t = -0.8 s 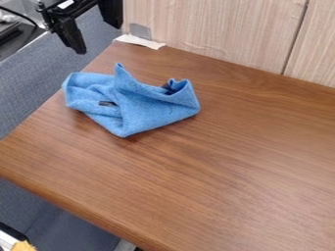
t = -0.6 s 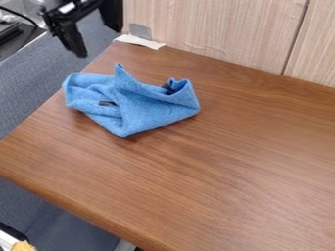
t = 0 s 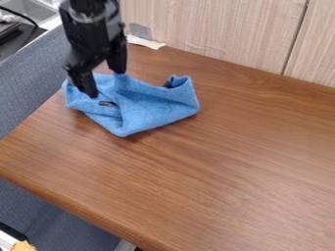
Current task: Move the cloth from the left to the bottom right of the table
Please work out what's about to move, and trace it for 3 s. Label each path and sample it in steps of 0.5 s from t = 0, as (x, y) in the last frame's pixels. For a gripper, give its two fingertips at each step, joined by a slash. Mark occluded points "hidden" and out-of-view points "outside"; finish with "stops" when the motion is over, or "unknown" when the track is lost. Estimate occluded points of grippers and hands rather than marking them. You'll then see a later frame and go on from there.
blue cloth: (131, 103) (133, 99) (137, 98) (200, 141) (229, 180) stops
black robot gripper: (94, 97)/(120, 73) (108, 118)/(128, 92) (113, 118)/(132, 92) (163, 157)/(190, 128) (182, 191)/(219, 163) (176, 164)/(217, 139) (172, 147)/(216, 124)

